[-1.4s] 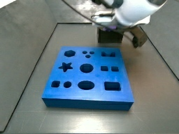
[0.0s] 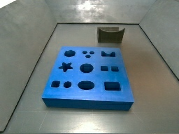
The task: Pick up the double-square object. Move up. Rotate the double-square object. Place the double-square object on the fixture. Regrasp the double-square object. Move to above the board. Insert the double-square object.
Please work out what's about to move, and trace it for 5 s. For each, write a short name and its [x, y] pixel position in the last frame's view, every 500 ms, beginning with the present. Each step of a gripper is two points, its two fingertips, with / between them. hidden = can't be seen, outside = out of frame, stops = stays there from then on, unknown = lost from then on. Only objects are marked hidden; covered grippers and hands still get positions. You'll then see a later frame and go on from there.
purple double-square peg: hidden hidden hidden hidden hidden [101, 6] [114, 21] [120, 39] [114, 51] [113, 55] [111, 55]
gripper: outside outside outside outside outside outside [123, 16]/[108, 14] [134, 35]/[120, 36] [121, 46]/[107, 47] [119, 51]/[106, 52] [116, 51]/[103, 52]

